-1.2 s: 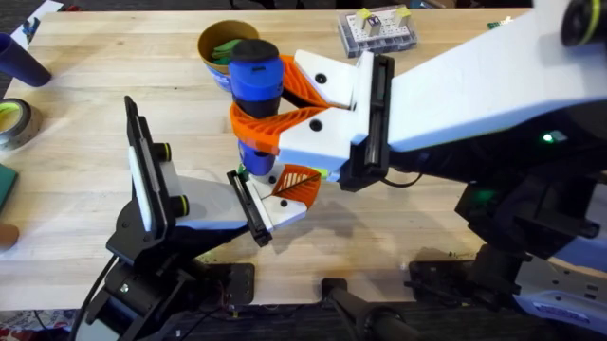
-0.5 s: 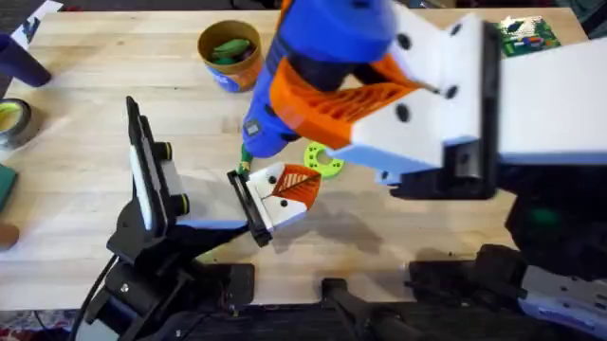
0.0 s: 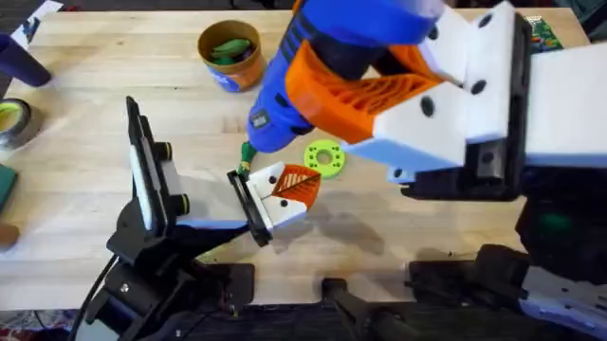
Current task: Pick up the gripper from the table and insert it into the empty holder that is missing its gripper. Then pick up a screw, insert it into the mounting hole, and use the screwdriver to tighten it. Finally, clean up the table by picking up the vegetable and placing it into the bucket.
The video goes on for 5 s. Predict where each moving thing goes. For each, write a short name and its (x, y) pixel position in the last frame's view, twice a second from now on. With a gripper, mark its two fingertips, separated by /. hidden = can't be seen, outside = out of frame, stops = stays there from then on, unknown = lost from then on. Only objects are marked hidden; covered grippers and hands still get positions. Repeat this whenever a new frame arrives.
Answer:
blue electric screwdriver: (315, 62) (303, 52) (281, 67) (259, 82) (254, 97) (253, 94) (252, 95) (256, 96) stops
right gripper: (296, 62)/(303, 9) (275, 28)/(299, 0) (252, 46)/(272, 15) (229, 63)/(245, 30) (222, 78)/(236, 46) (220, 74)/(234, 42) (218, 75)/(234, 42) (223, 75)/(238, 42) (228, 73)/(243, 39) (229, 71)/(245, 38) (227, 75)/(242, 42)

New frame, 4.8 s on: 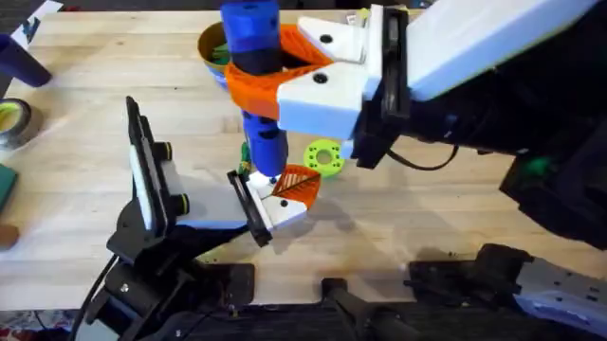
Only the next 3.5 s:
blue electric screwdriver: (259, 95) (257, 98) (256, 100) (255, 98) (266, 87) (321, 102) (375, 118) (408, 128)
right gripper: (228, 73)/(243, 40) (226, 77)/(240, 45) (224, 81)/(237, 49) (223, 77)/(237, 45) (233, 67)/(251, 31) (288, 91)/(301, 62) (343, 116)/(351, 93) (376, 131)/(381, 112)

